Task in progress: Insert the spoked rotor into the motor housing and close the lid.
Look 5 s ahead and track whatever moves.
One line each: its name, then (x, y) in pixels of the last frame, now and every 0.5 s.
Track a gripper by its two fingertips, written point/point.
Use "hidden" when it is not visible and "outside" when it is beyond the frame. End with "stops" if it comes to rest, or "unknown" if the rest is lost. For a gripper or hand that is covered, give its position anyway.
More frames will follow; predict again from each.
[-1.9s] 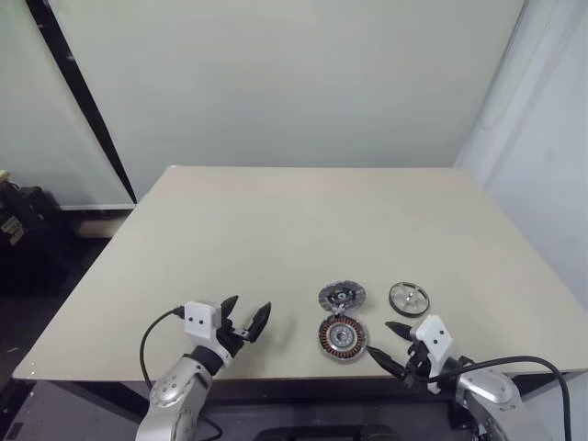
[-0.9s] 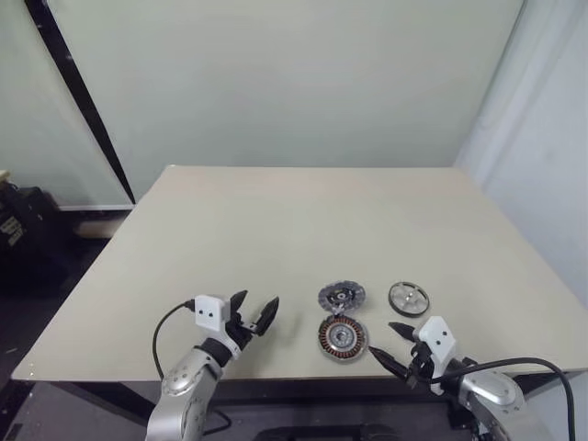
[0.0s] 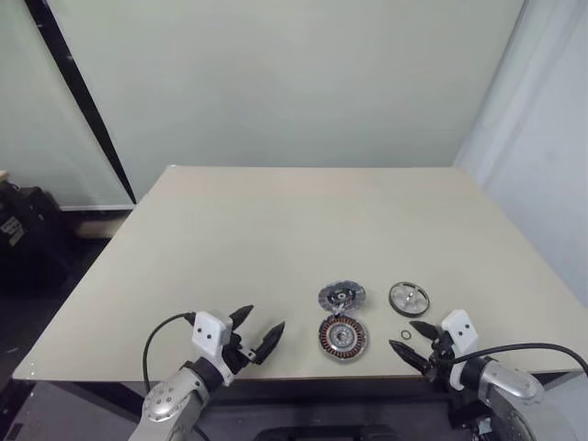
small black ring: (405, 334) (405, 334) hidden hidden (405, 334) (405, 334) (405, 334) (405, 334) (395, 331) (355, 327) (342, 332)
left gripper: (254, 305)/(285, 322) (256, 320)/(286, 337) (257, 316)/(282, 333) (265, 312)/(288, 330) (264, 307)/(290, 325) (268, 308)/(295, 328) (272, 309)/(300, 331) (274, 308)/(302, 330) (272, 310)/(300, 332) (270, 319)/(296, 345) (271, 321)/(297, 349)
right gripper: (389, 340)/(409, 322) (384, 341)/(407, 326) (367, 335)/(390, 320) (364, 333)/(386, 316) (382, 334)/(405, 319) (393, 337)/(416, 323) (393, 338)/(414, 327) (397, 336)/(410, 331) (391, 333)/(399, 329) (352, 328)/(358, 322) (338, 334)/(345, 327)

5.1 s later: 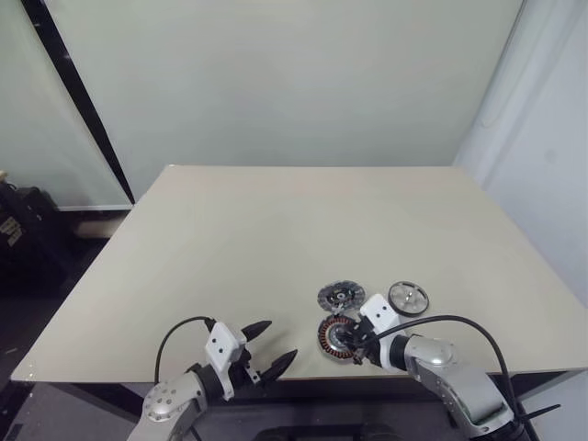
right gripper: (337, 335)/(344, 329) (338, 336)/(345, 330) (338, 337)/(345, 331) (338, 337)/(345, 331) (338, 337)/(345, 331) (338, 337)/(344, 331) (335, 339)/(344, 328) (326, 351)/(345, 318) (335, 334)/(339, 332) stops

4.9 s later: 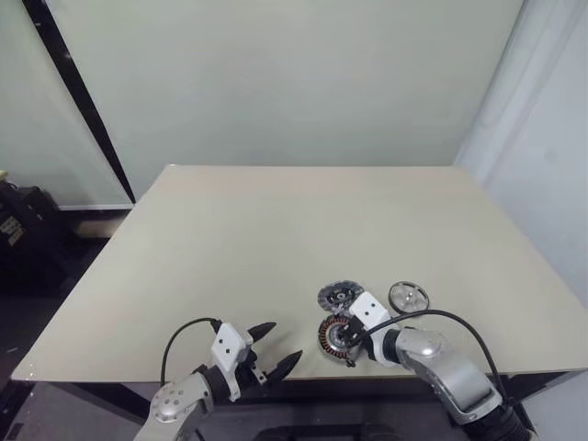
spoked metal rotor: (409, 300) (409, 300) (409, 300) (409, 300) (409, 299) (408, 299) (405, 297) (402, 295) (403, 293) (415, 294) (399, 319)
right gripper: (339, 334)/(342, 332) (339, 334)/(342, 331) (338, 335)/(341, 331) (339, 329)/(358, 306) (370, 312)/(395, 296) (399, 297)/(411, 301) (411, 290)/(416, 302) (409, 291)/(413, 300) (412, 294)/(415, 299) (426, 295)/(428, 300) (411, 319)/(410, 316)

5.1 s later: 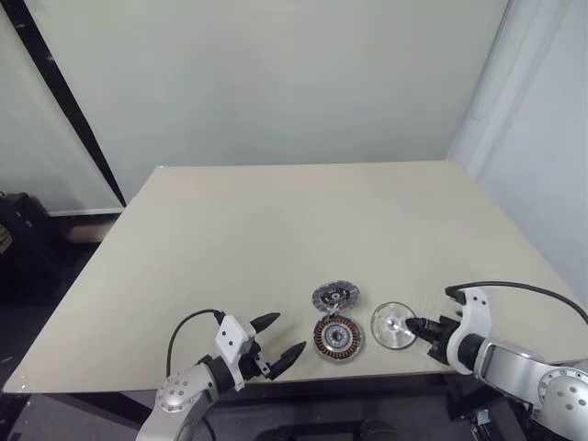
spoked metal rotor: (394, 325) (363, 329) (334, 332) (336, 333) stops
right gripper: (407, 325)/(405, 321) (375, 327)/(373, 323) (346, 330)/(344, 325) (347, 331)/(345, 326) (347, 332)/(345, 327) (353, 324)/(349, 317) (343, 315)/(345, 311) (343, 325)/(347, 317) (347, 339)/(355, 317) (372, 362)/(366, 319) (356, 359)/(359, 322)

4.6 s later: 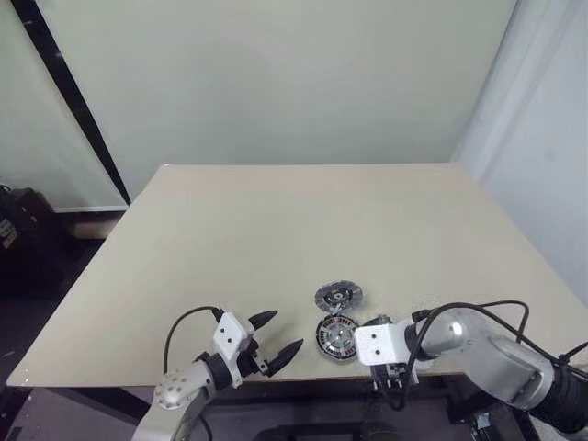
spoked metal rotor: (338, 337) (339, 335) (341, 333) (342, 320) (340, 317) (336, 326) (332, 331) (331, 333) (332, 333) hidden (335, 336)
motor housing with copper coils: (339, 338) (340, 336) (342, 335) (343, 322) (341, 320) (336, 328) (332, 333) stops
round gray motor lid: (339, 297) (344, 298) (349, 298) (363, 293) (369, 295) (366, 305) (361, 311) (359, 313) (358, 314) (345, 323) (336, 330)
left gripper: (277, 311)/(303, 339) (277, 314)/(303, 341) (277, 316)/(303, 343) (276, 316)/(302, 343) (272, 313)/(299, 338) (265, 309)/(294, 331) (263, 307)/(293, 329) (263, 308)/(293, 330) (262, 309)/(291, 331) stops
right gripper: (367, 361)/(360, 325) (354, 359)/(358, 321) (341, 357)/(357, 316) (332, 341)/(357, 306) (325, 337)/(355, 304) (321, 344)/(350, 311) (307, 353)/(348, 312) (305, 332)/(348, 292) (337, 302)/(355, 279) (343, 329)/(353, 308) (324, 334)/(339, 305)

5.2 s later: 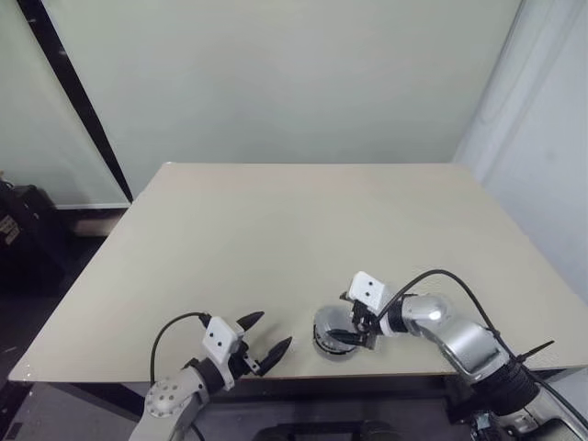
left gripper: (265, 312)/(292, 336) (265, 314)/(292, 339) (266, 315)/(294, 340) (267, 315)/(295, 341) (267, 317)/(295, 342) (269, 316)/(296, 342) (287, 323)/(301, 337) (308, 329)/(310, 331) (313, 329)/(314, 332) (317, 329)/(319, 332) (318, 328)/(321, 331)
right gripper: (326, 333)/(340, 297) (329, 339)/(338, 305) (336, 343)/(341, 307) (344, 347)/(345, 309) (338, 348)/(338, 314) (330, 347)/(333, 314) (328, 348)/(333, 315) (329, 349)/(334, 316) (327, 349)/(334, 316) (327, 348)/(335, 316) (325, 345)/(335, 311)

